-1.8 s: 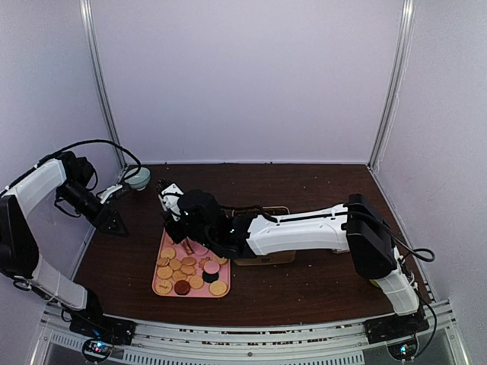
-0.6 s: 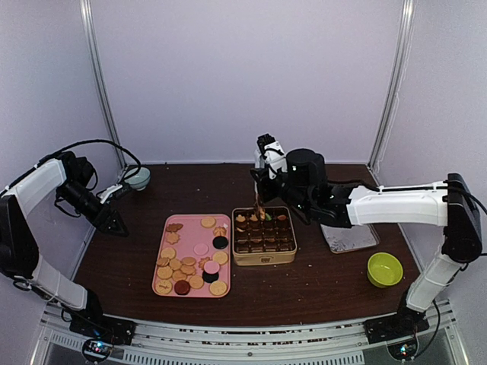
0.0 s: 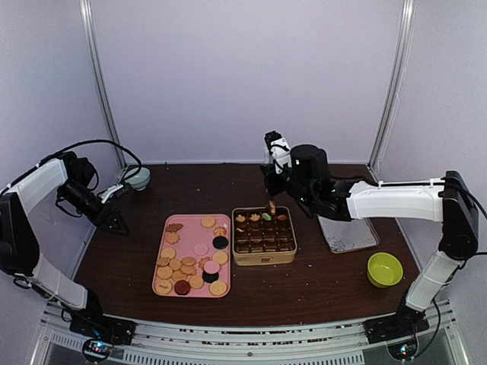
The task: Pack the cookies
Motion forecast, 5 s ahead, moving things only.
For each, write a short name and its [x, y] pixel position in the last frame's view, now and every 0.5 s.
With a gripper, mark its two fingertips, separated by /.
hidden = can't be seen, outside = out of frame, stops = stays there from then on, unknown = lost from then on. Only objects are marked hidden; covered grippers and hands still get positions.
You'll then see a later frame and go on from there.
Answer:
white-handled metal tongs: [269, 182] [267, 177] [266, 188] [260, 193] [253, 208] [253, 215] [255, 220] [237, 212] [216, 204] [164, 244] [111, 266]
gold cookie tin: [263, 236] [263, 236] [264, 253] [264, 263] stops
round tan cookie: [272, 208] [271, 203] [270, 218] [262, 224] [256, 239] [257, 247] [258, 251] [254, 257] [254, 257] hidden hidden
robot's left gripper: [121, 230]/[129, 234] [122, 225]/[130, 229] [124, 218]/[131, 221] [124, 215]/[131, 217] [124, 216]/[131, 220] [123, 216]/[130, 219] [121, 218]/[129, 223] [120, 219]/[128, 225] [110, 218]/[122, 226] [102, 224]/[117, 235] [113, 238]/[120, 252]
robot's right gripper: [262, 166]/[269, 163] [258, 161]/[265, 158] [262, 181]/[268, 179] [254, 182]/[261, 179] [244, 200]/[250, 196] [249, 208]/[256, 204] [246, 210]/[256, 204] [244, 211]/[255, 204] [200, 193]/[213, 184] [154, 223]/[165, 214] [175, 233]/[184, 225]

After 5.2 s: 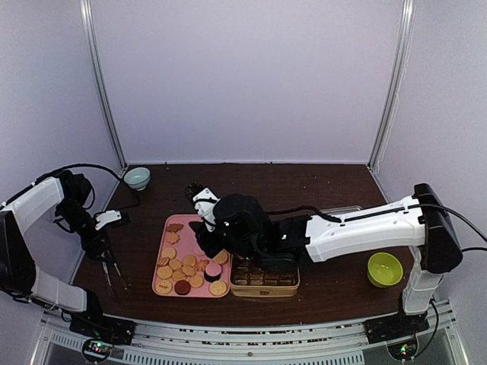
white-handled metal tongs: [111, 266] [111, 266] [111, 266] [111, 266] [112, 266] [115, 262] [120, 259] [122, 259] [122, 259] [133, 243] [146, 223]
robot's left gripper: [109, 246]/[114, 262] [82, 255]/[87, 274] [86, 241]/[95, 254] [97, 249]/[108, 258] [102, 255]/[109, 260] [116, 249]/[119, 251] [124, 243]/[128, 246] [114, 255]/[120, 262] [113, 263]/[115, 265] [133, 220]/[134, 221] [159, 216]/[159, 216]
robot's right gripper: [191, 225]/[201, 217] [215, 224]/[227, 215] [219, 219]/[231, 211] [219, 218]/[231, 210] [219, 217]/[232, 209] [220, 217]/[232, 210] [221, 217]/[233, 210] [221, 218]/[233, 211] [221, 218]/[233, 211] [210, 217]/[227, 207] [181, 190]/[198, 181]

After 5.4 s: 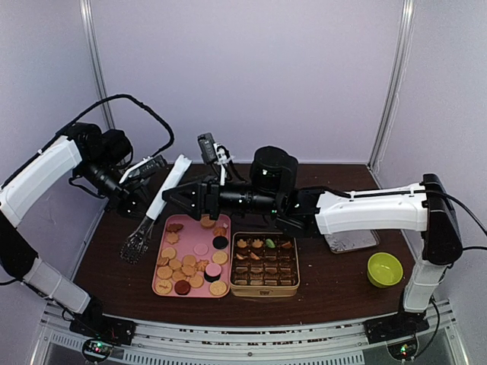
white-handled metal tongs: [157, 208] [160, 211] [164, 214] [179, 220] [184, 225] [184, 233] [182, 241] [180, 243] [178, 244] [180, 242] [184, 241]
robot's left gripper: [159, 221]/[159, 221] [160, 226]/[160, 226] [163, 224]/[163, 225] [157, 223]/[155, 233] [114, 215]/[123, 224] [110, 224]/[120, 233] [111, 227]/[120, 235] [111, 227]/[121, 236] [112, 228]/[121, 236] stops
robot's right gripper: [164, 195]/[174, 188] [156, 195]/[163, 192] [158, 194]/[163, 192] [173, 205]/[178, 203] [186, 215]/[193, 210] [172, 222]/[180, 217] [168, 234]/[178, 227] [166, 234]/[178, 226] [165, 237]/[176, 229] [162, 235]/[173, 226] [167, 235]/[174, 229]

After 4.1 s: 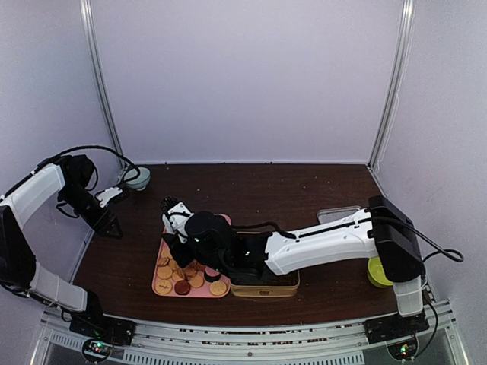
white-handled metal tongs: [177, 244] [181, 242] [184, 240] [211, 226] [249, 212] [272, 218] [271, 218] [265, 211] [193, 211] [155, 226] [154, 235]
round tan cookie: [189, 271] [193, 268] [196, 266] [218, 254] [251, 243] [272, 250] [271, 256] [270, 257] hidden hidden hidden
robot's left gripper: [112, 229]/[121, 236] [113, 229]/[122, 237] [114, 230]/[123, 237] [116, 231]/[124, 238] [116, 232]/[124, 238] [116, 232]/[124, 238] [116, 232]/[124, 238] [116, 232]/[124, 238] [115, 233]/[123, 240] [113, 241]/[122, 248] [113, 243]/[121, 250]
robot's right gripper: [163, 236]/[174, 228] [163, 235]/[173, 226] [168, 235]/[175, 229] [178, 204]/[187, 199] [250, 201]/[258, 196] [264, 206]/[272, 202] [263, 205]/[273, 201] [262, 205]/[271, 201] [181, 191]/[190, 186] [140, 216]/[149, 210] [142, 224]/[153, 216]

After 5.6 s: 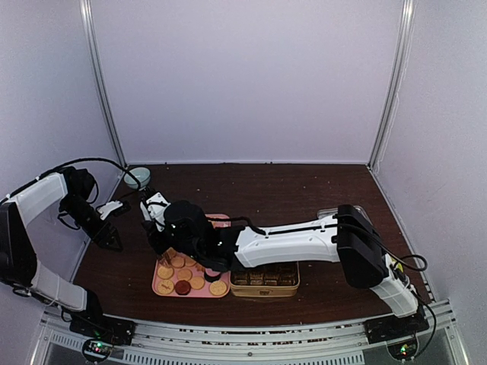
white-handled metal tongs: [155, 235] [164, 223] [198, 211] [264, 209] [290, 216] [290, 223] [288, 224] [280, 217] [240, 201] [202, 214] [164, 228]
round tan cookie: [166, 261] [170, 250] [197, 239] [257, 237] [285, 244] [286, 251] [285, 255] [285, 257] [285, 257] hidden hidden
robot's right gripper: [143, 224]/[150, 219] [152, 216]/[159, 211] [182, 199]/[190, 194] [264, 194]/[273, 191] [288, 204]/[297, 201] [283, 213]/[291, 209] [282, 213]/[291, 208] [282, 209]/[290, 206] [211, 188]/[220, 184] [146, 215]/[154, 209] [150, 216]/[160, 210]

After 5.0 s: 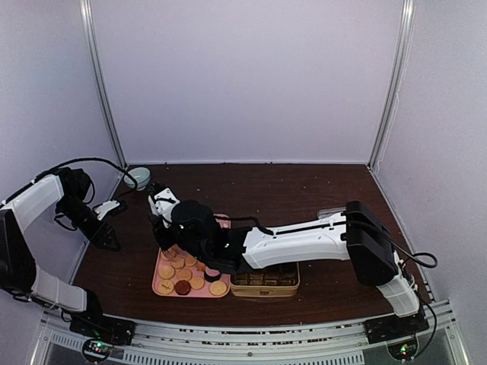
white-handled metal tongs: [161, 229] [163, 235] [173, 233] [189, 225] [216, 216] [244, 225] [235, 224] [208, 213] [185, 223] [177, 243] [176, 243]
round tan cookie: [177, 262] [177, 262] [181, 259] [197, 251] [215, 246] [238, 256] [240, 263] [241, 267] [241, 268] hidden hidden
round tan cookie: [190, 260] [190, 260] [192, 259] [205, 253] [206, 253] [206, 253] [206, 253] [206, 253] [206, 253] hidden hidden
robot's right gripper: [150, 216]/[160, 210] [154, 225]/[166, 217] [163, 222]/[172, 217] [178, 212]/[186, 207] [207, 193]/[216, 189] [239, 216]/[247, 212] [238, 217]/[249, 213] [219, 197]/[229, 193] [166, 222]/[177, 215] [165, 233]/[177, 225] [168, 233]/[174, 229]

